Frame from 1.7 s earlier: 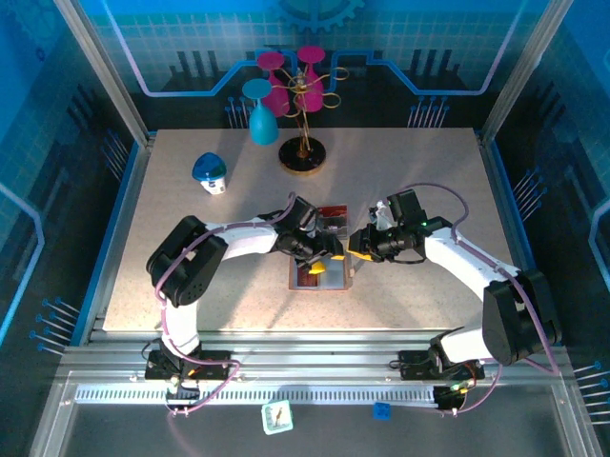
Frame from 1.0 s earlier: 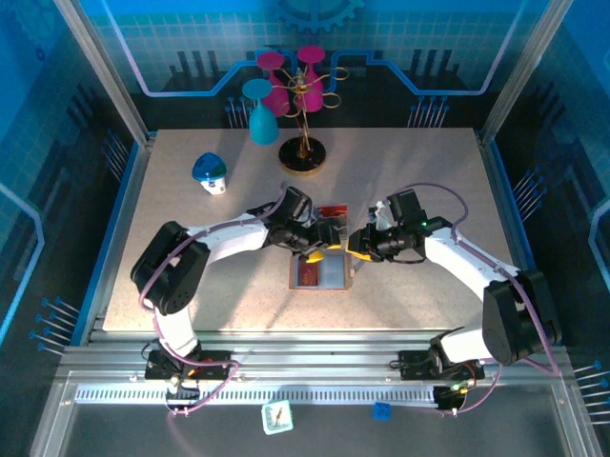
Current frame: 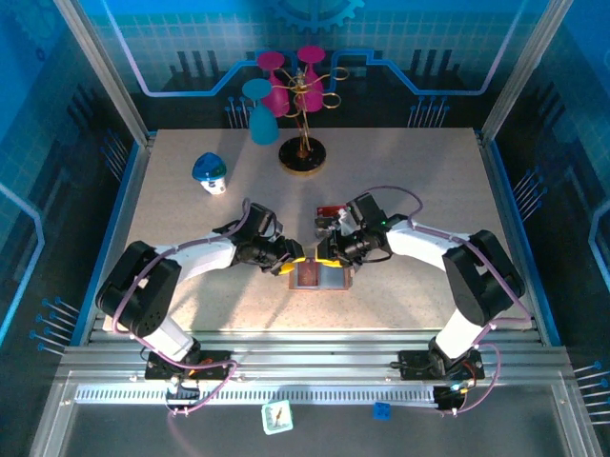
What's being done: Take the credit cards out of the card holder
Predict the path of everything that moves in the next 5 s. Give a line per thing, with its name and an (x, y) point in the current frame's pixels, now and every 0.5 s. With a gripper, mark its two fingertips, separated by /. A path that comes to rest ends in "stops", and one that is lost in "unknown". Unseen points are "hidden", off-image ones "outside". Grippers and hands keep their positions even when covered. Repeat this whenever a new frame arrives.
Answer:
robot's left gripper: (294, 266)/(303, 259) (298, 267)/(301, 265) (303, 266)/(303, 266) (303, 267)/(303, 267) (301, 269)/(302, 269) (299, 269)/(301, 267) (297, 271)/(297, 270) stops
robot's right gripper: (317, 259)/(323, 262) (314, 266)/(320, 269) (312, 267)/(318, 270) (311, 270)/(317, 272) (314, 271)/(319, 274) (316, 272)/(322, 275) (313, 269)/(318, 271) (310, 271)/(315, 273) (310, 271)/(314, 273) (311, 271)/(316, 274) (313, 271)/(319, 274)

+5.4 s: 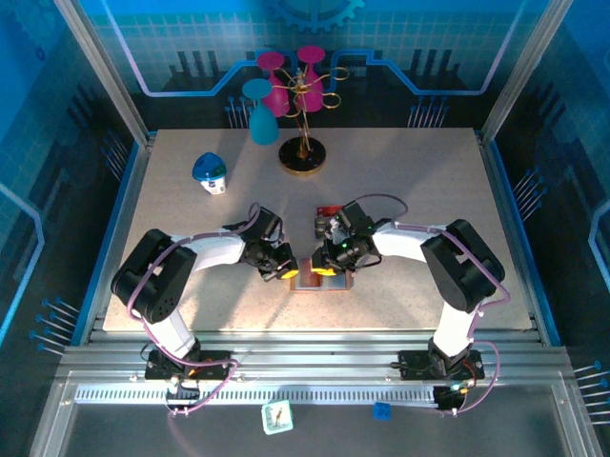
red credit card: (310, 273) (311, 273) (314, 273) (314, 273) (314, 273) (314, 273) (313, 273) (313, 273) (315, 273) (318, 272) (327, 270)
robot's right gripper: (312, 269)/(318, 272) (313, 271)/(318, 274) (314, 269)/(320, 271) (319, 266)/(325, 269) (321, 266)/(326, 269) (321, 271)/(326, 273) (320, 271)/(325, 273) (319, 270)/(324, 273) (319, 271)/(323, 273) (324, 271)/(325, 272) (332, 269)/(333, 270)

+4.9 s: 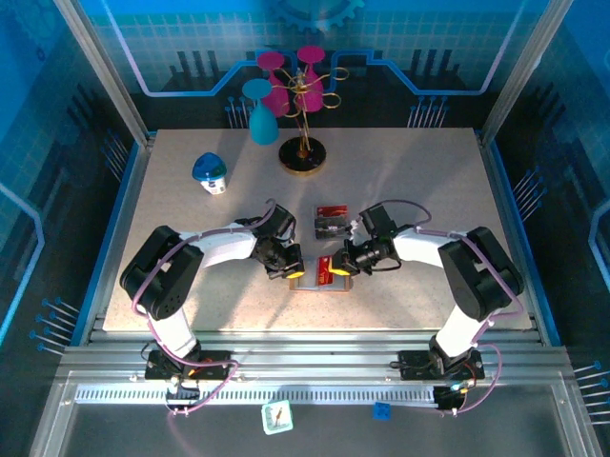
red credit card: (326, 270) (334, 267) (341, 246) (350, 227) (343, 216) (336, 209) (334, 207) stops
robot's left gripper: (300, 274)/(301, 274) (296, 276)/(298, 275) (293, 263)/(298, 261) (277, 260)/(282, 258) (275, 261)/(280, 259) (274, 265)/(279, 262) (271, 267)/(277, 263) (268, 269)/(274, 265) (267, 270)/(274, 265) (267, 269)/(274, 264) (276, 270)/(281, 267)
robot's right gripper: (331, 270)/(331, 270) (338, 265)/(338, 265) (345, 246)/(346, 246) (357, 229)/(357, 229) (351, 217)/(351, 217) (341, 205)/(341, 205) (337, 205)/(337, 205) (333, 207)/(333, 207) (336, 208)/(335, 205) (336, 206)/(336, 200) (334, 212)/(336, 204)

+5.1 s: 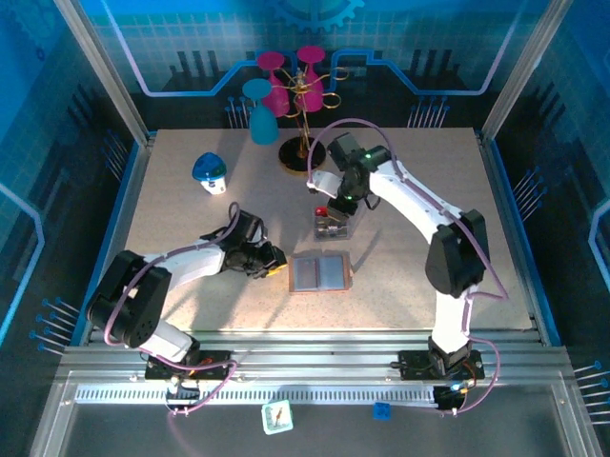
robot's left gripper: (280, 268)/(285, 265) (288, 269)/(293, 266) (290, 268)/(293, 266) (291, 270)/(292, 270) (291, 270)/(292, 270) (291, 271)/(291, 270) (291, 271)/(291, 270) (291, 271)/(291, 271) (288, 266)/(293, 262) (300, 271)/(306, 267) (299, 273)/(308, 267)
robot's right gripper: (334, 214)/(338, 206) (327, 225)/(333, 223) (312, 248)/(317, 248) (309, 264)/(314, 265) (307, 271)/(313, 272) (306, 274)/(313, 275) (307, 275)/(313, 276) (311, 277)/(318, 278) stops

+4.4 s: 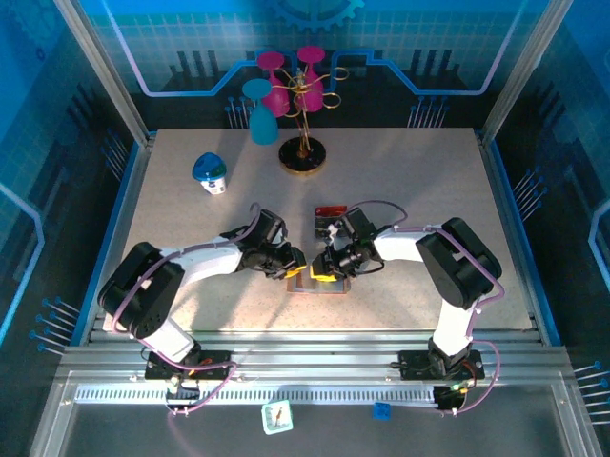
robot's left gripper: (298, 270)/(305, 266) (299, 272)/(308, 267) (304, 271)/(309, 267) (304, 272)/(310, 267) (306, 265)/(313, 260) (317, 261)/(325, 255) (327, 267)/(339, 260) (331, 271)/(344, 264) (331, 271)/(344, 265) (331, 269)/(344, 262) (316, 258)/(328, 250)
robot's right gripper: (312, 276)/(318, 278) (313, 276)/(318, 278) (313, 275)/(318, 278) (317, 268)/(323, 270) (328, 257)/(335, 260) (338, 248)/(344, 251) stops

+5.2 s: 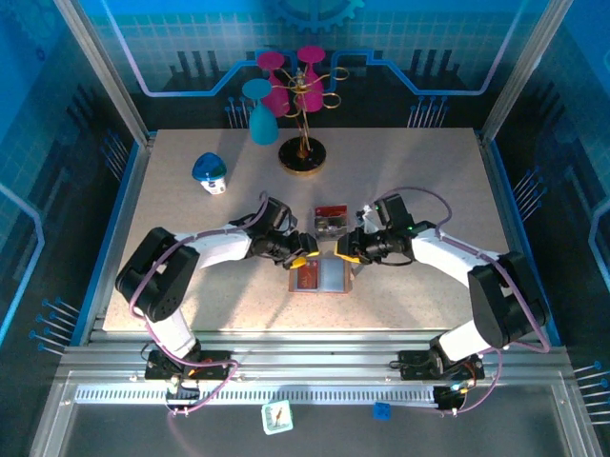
robot's left gripper: (306, 261)/(317, 253) (300, 269)/(304, 266) (300, 271)/(301, 270) (299, 272)/(300, 271) (298, 272)/(299, 271) (298, 272)/(299, 271) (297, 273)/(299, 272) (297, 273)/(298, 272) (297, 272)/(299, 272) (299, 278)/(300, 278) (299, 279)/(300, 278)
robot's right gripper: (336, 252)/(342, 256) (318, 269)/(324, 271) (315, 272)/(319, 274) (311, 270)/(315, 272) (311, 272)/(315, 274) (313, 273)/(317, 275) (316, 274)/(320, 276) (319, 274)/(324, 275) (316, 272)/(321, 273) (318, 275)/(324, 277) (321, 278)/(327, 280)

